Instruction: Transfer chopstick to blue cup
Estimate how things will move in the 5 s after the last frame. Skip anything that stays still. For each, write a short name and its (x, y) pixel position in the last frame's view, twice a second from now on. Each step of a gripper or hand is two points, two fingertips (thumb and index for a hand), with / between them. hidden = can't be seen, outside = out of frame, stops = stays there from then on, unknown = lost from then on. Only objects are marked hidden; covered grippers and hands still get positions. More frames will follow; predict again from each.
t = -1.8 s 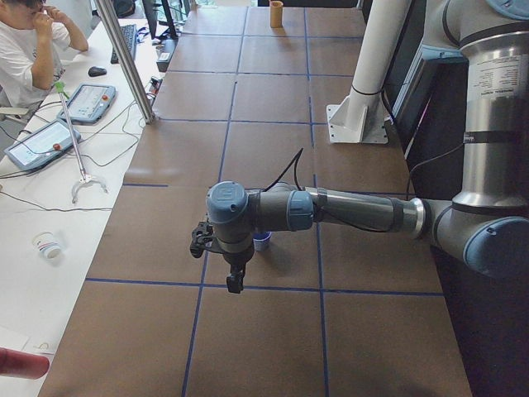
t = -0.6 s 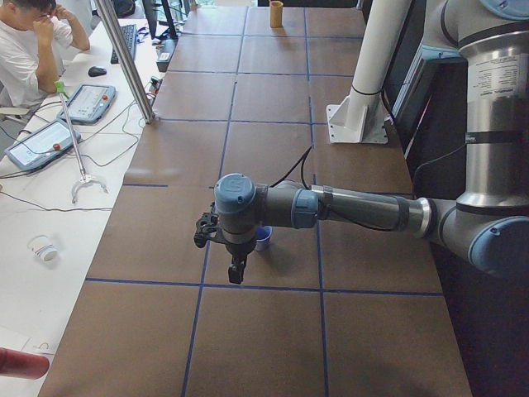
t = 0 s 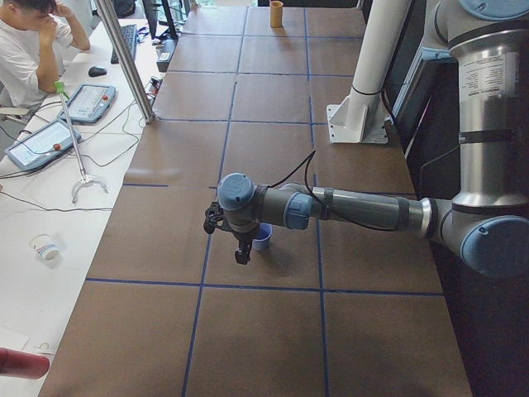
blue cup: (261, 237) (261, 237) (261, 237) (258, 231) (260, 191) (262, 148) (265, 109) (267, 111) stops
robot's left gripper: (248, 259)/(255, 232) (255, 253)/(262, 229) (258, 252)/(263, 234) (258, 238)/(258, 237) (244, 164)/(244, 163) (262, 116)/(261, 115) (269, 112)/(269, 112) (273, 114)/(273, 113) (275, 118)/(274, 111) (268, 109)/(266, 93) (261, 110)/(257, 94)

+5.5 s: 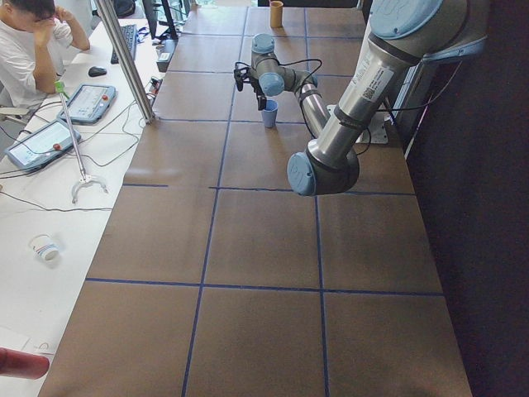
hand on the left: (39, 22)/(45, 19) (39, 21)/(45, 17) (40, 20)/(45, 16) (40, 19)/(45, 14) (35, 22)/(43, 11) (31, 22)/(42, 9) (28, 22)/(41, 8) (28, 22)/(41, 8) (29, 22)/(42, 9) stops
robot's left gripper: (261, 110)/(257, 94) (261, 110)/(257, 94) (260, 110)/(256, 93) (261, 109)/(256, 92) (261, 108)/(256, 92) (261, 109)/(257, 92) (261, 109)/(257, 92) (261, 109)/(257, 92) (261, 109)/(257, 92) (252, 121)/(250, 102) (240, 139)/(240, 121)
robot's right gripper: (277, 1)/outside outside outside (269, 1)/outside (269, 1)/outside outside outside outside outside outside (252, 27)/(252, 27)

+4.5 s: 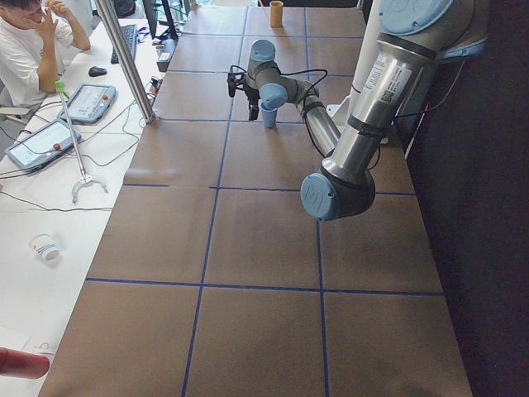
robot's left gripper: (252, 121)/(250, 102) (240, 139)/(240, 121) (239, 140)/(239, 121) (240, 140)/(239, 122) (239, 141)/(239, 122) (239, 139)/(239, 120) (228, 156)/(232, 138) (203, 185)/(213, 167) (177, 227)/(193, 207) (178, 262)/(192, 236) (189, 277)/(199, 248)
robot's right gripper: outside (252, 27)/(252, 27) (258, 59)/(257, 59) (263, 71)/(263, 71) (266, 78)/(266, 78) (270, 81)/(268, 78) (261, 63)/(259, 58) (246, 34)/(244, 28) (247, 15)/(243, 9) (256, 8)/(251, 3) (255, 6)/(251, 1)

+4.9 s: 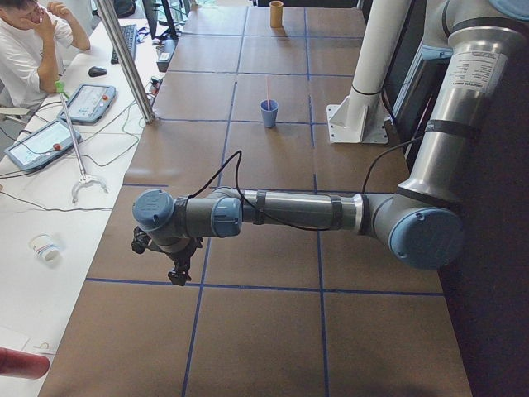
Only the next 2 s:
robot's left gripper: (189, 278)/(199, 249) (190, 270)/(201, 241) (194, 275)/(206, 246) (196, 270)/(208, 243) (199, 274)/(211, 246)

